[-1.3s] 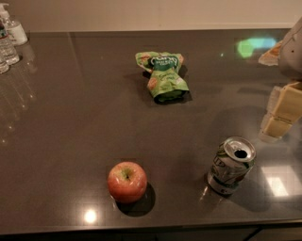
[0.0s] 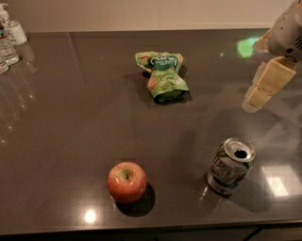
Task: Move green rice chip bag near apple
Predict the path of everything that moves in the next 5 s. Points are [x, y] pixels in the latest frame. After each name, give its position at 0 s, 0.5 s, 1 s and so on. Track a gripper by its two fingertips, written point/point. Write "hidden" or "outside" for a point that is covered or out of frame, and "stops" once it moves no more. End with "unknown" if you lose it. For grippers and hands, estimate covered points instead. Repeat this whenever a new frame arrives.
robot gripper: [249, 108]/[255, 48] [224, 100]/[237, 49] [199, 92]/[218, 50] [178, 86]/[204, 53] [164, 85]/[197, 61] [153, 86]/[193, 69] [151, 88]/[193, 72] [151, 88]/[193, 76] [154, 88]/[186, 78] [157, 87]/[180, 79] [158, 87]/[177, 79]

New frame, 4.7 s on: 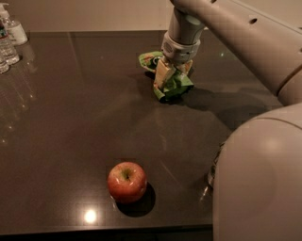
green rice chip bag: [167, 76] [164, 76] [160, 78] [148, 86] [134, 93] [125, 102] [119, 109] [114, 113] [108, 115] [102, 120] [103, 125]
robot gripper: [159, 87]/[178, 79] [158, 88]/[176, 80] [157, 92]/[173, 84] [145, 101]/[161, 91] [132, 109]/[147, 99] [122, 119]/[137, 108] [116, 126]/[131, 114] [111, 131]/[126, 119] [105, 134]/[121, 121] [99, 138]/[115, 125] [99, 141]/[117, 127]

